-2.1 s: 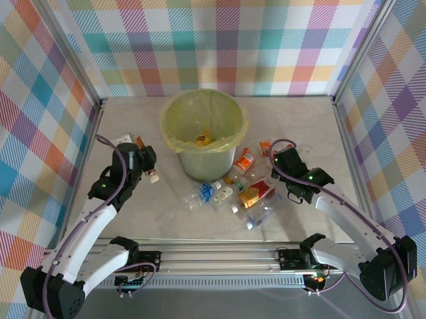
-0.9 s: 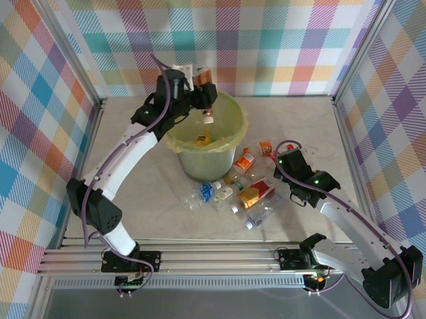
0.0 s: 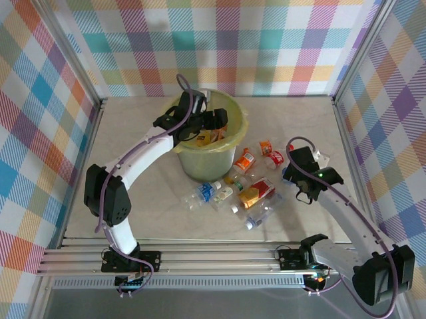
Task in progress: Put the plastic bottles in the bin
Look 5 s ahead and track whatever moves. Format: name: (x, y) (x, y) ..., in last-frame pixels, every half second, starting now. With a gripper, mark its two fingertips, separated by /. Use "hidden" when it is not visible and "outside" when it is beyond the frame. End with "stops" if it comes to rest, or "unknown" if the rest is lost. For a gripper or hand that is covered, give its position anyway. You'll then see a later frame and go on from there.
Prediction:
brown-label bottle: (218, 133) (210, 136) stops
blue-label water bottle: (290, 181) (290, 181) (290, 181) (290, 181) (290, 181) (292, 179) (294, 161) (269, 151) (241, 148) (236, 146) (233, 140)
robot's left gripper: (207, 115)/(225, 115) (200, 114)/(224, 114) (180, 110)/(206, 110) (159, 122)/(185, 119) (148, 125)/(175, 120) (147, 125)/(174, 120) (150, 126)/(177, 121) (177, 122)/(199, 122) (217, 112)/(232, 118) (231, 117)/(238, 122) (230, 111)/(235, 114)
robot's right gripper: (296, 170)/(321, 182) (291, 176)/(312, 186) (287, 177)/(308, 187) (284, 178)/(303, 186) (285, 177)/(303, 185) (288, 178)/(300, 184) (291, 158)/(304, 163) (256, 155)/(266, 150) (229, 154)/(238, 146) (225, 152)/(234, 144) (225, 153)/(242, 139)

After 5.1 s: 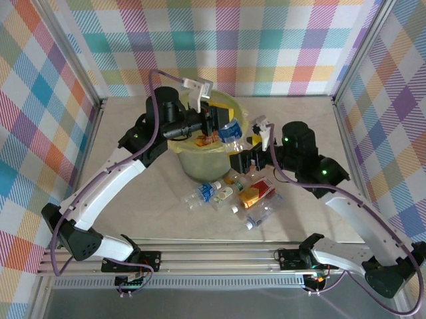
brown-label bottle: (210, 135) (210, 135) (212, 134) (217, 133) (224, 134) (224, 134) (224, 134) (224, 134) (224, 134) (224, 134) hidden
blue-label water bottle: (233, 138) (206, 101) (199, 112) (203, 124) (212, 129) (213, 130) (213, 130) (213, 130) (213, 130) (213, 130) hidden
clear bottle with white cap: (264, 211) (264, 211) (264, 211) (264, 211) (264, 211) (265, 211) (267, 214) (272, 213) (272, 193) (255, 162) (238, 148)
robot's left gripper: (227, 106)/(231, 108) (193, 69)/(200, 71) (192, 86)/(198, 86) (195, 99)/(203, 99) (182, 93)/(198, 94) (161, 101)/(186, 102) (153, 110)/(177, 109) (152, 110)/(176, 109) (153, 110)/(177, 110) (172, 111)/(194, 113) (206, 117)/(225, 124)
robot's right gripper: (229, 152)/(247, 138) (262, 149)/(288, 149) (278, 168)/(304, 176) (272, 187)/(294, 196) (263, 200)/(282, 211) (256, 202)/(274, 214) (259, 208)/(276, 219) (264, 211)/(275, 219) (268, 192)/(279, 197) (249, 162)/(260, 161) (230, 151)/(239, 146)

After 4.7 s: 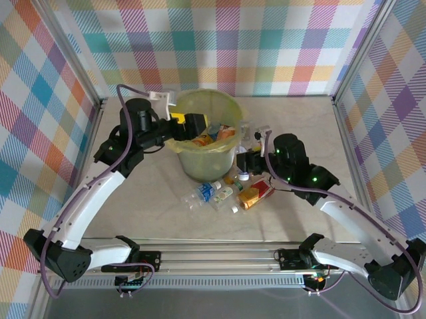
clear bottle with white cap: (244, 150) (234, 146) (233, 146) (220, 122) (205, 96) (196, 104) (197, 113) (194, 121) (191, 126) stops
robot's left gripper: (185, 113)/(206, 117) (219, 117)/(236, 125) (234, 122)/(243, 128) (229, 115)/(238, 119) (197, 71)/(207, 73) (186, 78)/(196, 78) (191, 89)/(200, 89) (187, 93)/(205, 94) (179, 98)/(200, 99) (153, 109)/(178, 108) (136, 118)/(161, 114)
robot's right gripper: (238, 153)/(248, 150) (228, 152)/(237, 146) (226, 152)/(235, 145) (228, 153)/(247, 142) (254, 149)/(278, 148) (276, 158)/(303, 164) (284, 171)/(311, 180) (280, 179)/(305, 189) (269, 187)/(291, 198) (259, 189)/(278, 202) (253, 189)/(272, 201)

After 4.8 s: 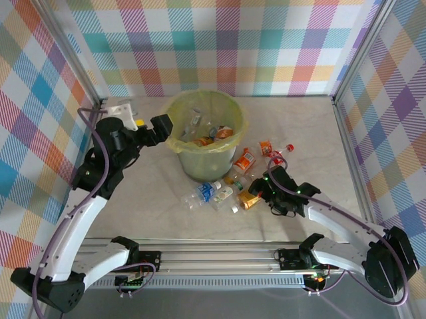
red and gold label bottle: (254, 194) (254, 194) (254, 194) (254, 194) (256, 196) (261, 200) (266, 201) (265, 186) (258, 166) (246, 158) (241, 154)
robot's left gripper: (141, 118)/(166, 114) (136, 118)/(161, 114) (137, 118)/(162, 114) (137, 118)/(162, 114) (137, 118)/(162, 114) (137, 118)/(162, 114) (138, 119)/(163, 114) (148, 120)/(171, 117) (196, 119)/(216, 125) (225, 131)/(237, 145) (237, 136)/(243, 153)
robot's right gripper: (255, 188)/(274, 201) (252, 187)/(272, 200) (251, 186)/(270, 198) (250, 184)/(269, 197) (251, 187)/(269, 200) (255, 193)/(272, 203) (258, 199)/(272, 206) (258, 182)/(272, 185) (246, 166)/(259, 161) (234, 164)/(242, 155) (228, 163)/(235, 152)

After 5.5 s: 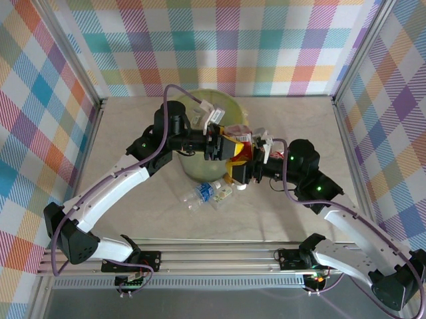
red and gold label bottle: (239, 153) (224, 130) (198, 96) (205, 108) (213, 113) (214, 126) (213, 132) stops
robot's left gripper: (240, 137)/(244, 146) (218, 110)/(226, 117) (188, 80)/(200, 81) (198, 94)/(209, 93) (209, 97)/(218, 95) (205, 106)/(220, 104) (180, 100)/(203, 101) (152, 112)/(178, 111) (145, 114)/(171, 112) stops
robot's right gripper: (227, 162)/(235, 150) (238, 161)/(254, 147) (257, 154)/(280, 155) (263, 156)/(288, 162) (264, 156)/(289, 162) (266, 156)/(291, 163) (272, 157)/(297, 167) (271, 157)/(291, 170) (265, 159)/(284, 172) (267, 160)/(285, 173) (270, 167)/(285, 178)

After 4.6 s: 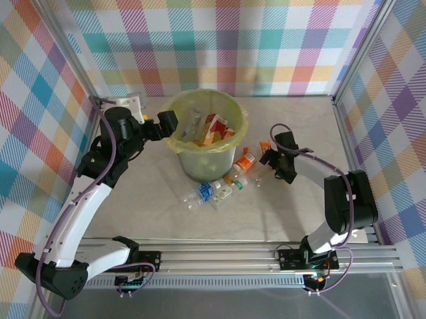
cola bottle with red cap: (272, 165) (277, 170) (282, 175) (280, 157) (261, 149) (245, 149) (240, 151) (232, 134) (216, 127) (199, 120) (186, 114)
robot's left gripper: (146, 114)/(172, 112) (146, 114)/(172, 112) (147, 114)/(173, 112) (157, 113)/(181, 111) (202, 111)/(220, 116) (232, 108)/(247, 115) (241, 112)/(246, 115) (229, 95)/(235, 98) (186, 47)/(193, 49) (177, 60)/(185, 63) (192, 82)/(198, 85)
robot's right gripper: (267, 160)/(285, 173) (271, 169)/(285, 179) (276, 176)/(285, 182) (279, 158)/(288, 162) (251, 159)/(259, 156) (233, 162)/(241, 156) (231, 164)/(241, 156) (234, 164)/(251, 152) (242, 161)/(262, 150) (248, 157)/(270, 152) (260, 156)/(284, 158)

